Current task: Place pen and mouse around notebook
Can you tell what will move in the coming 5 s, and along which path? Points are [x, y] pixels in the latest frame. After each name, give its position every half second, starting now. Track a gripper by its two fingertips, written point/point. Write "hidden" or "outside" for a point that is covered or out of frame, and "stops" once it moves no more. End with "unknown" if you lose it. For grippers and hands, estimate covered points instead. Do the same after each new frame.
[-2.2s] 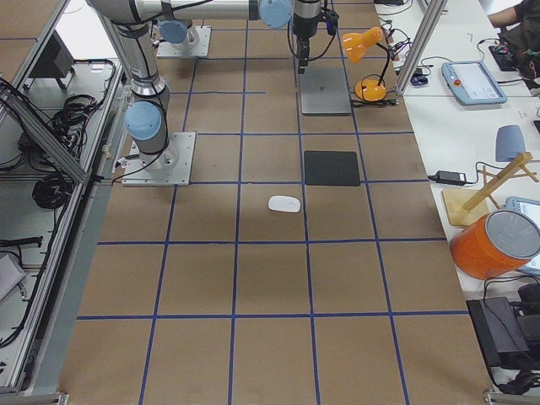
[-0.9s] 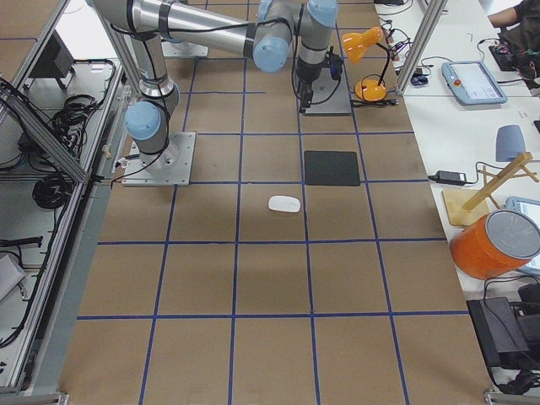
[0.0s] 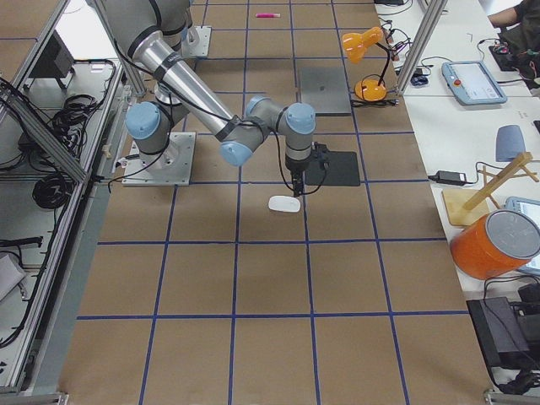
white computer mouse: [284, 203] [284, 203] [284, 203] [285, 203] [303, 189] [319, 172] [330, 161] stops
robot's right gripper: [290, 185]/[292, 205] [286, 190]/[288, 210] [285, 194]/[287, 214] [286, 198]/[287, 212] [307, 179]/[309, 193] [327, 156]/[329, 168] [330, 156]/[332, 168] [333, 151]/[335, 169] [323, 111]/[327, 128] [291, 57]/[294, 74] [291, 51]/[294, 68]

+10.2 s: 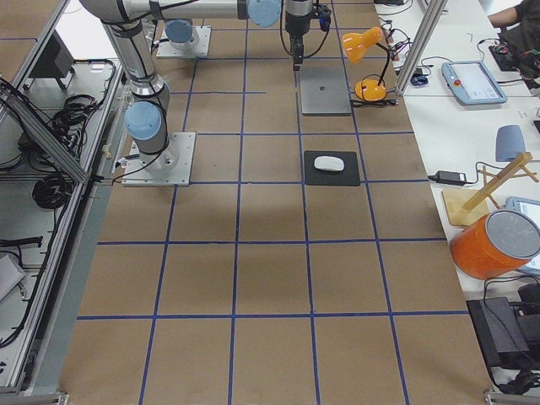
robot's left gripper: outside outside [271, 2]/[269, 11] [268, 9]/[267, 17] [268, 12]/[267, 19] [268, 15]/[268, 17] [267, 13]/[268, 14] [275, 21]/[276, 23] [282, 40]/[285, 41] [278, 68]/[281, 69] [278, 86]/[282, 87]

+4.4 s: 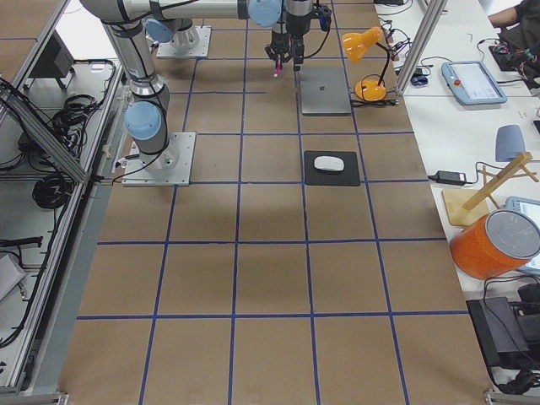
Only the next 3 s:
pink pen: [278, 66] [277, 77] [277, 87] [277, 92] stops
robot's left gripper: [279, 66]/[282, 66] [278, 85]/[282, 85] [274, 88]/[280, 90] [270, 81]/[288, 85] [274, 48]/[286, 58] [284, 2]/[287, 13] outside

